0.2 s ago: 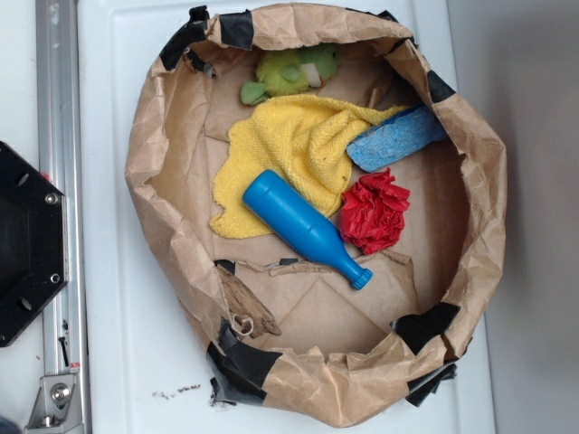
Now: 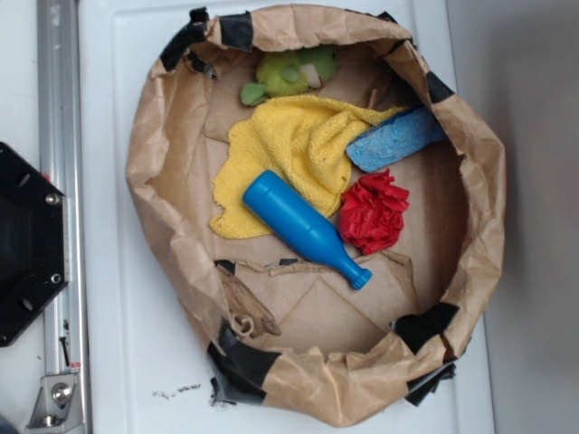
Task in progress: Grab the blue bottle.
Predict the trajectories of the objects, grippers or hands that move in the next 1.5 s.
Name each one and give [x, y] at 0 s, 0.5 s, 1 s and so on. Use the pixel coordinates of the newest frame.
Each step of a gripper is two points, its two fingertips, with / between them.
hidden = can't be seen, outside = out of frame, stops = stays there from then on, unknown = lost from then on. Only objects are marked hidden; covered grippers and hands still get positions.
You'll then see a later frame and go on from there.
robot's right gripper: outside [94, 120]/[100, 263] [285, 122]/[279, 223] [314, 202]/[295, 283]

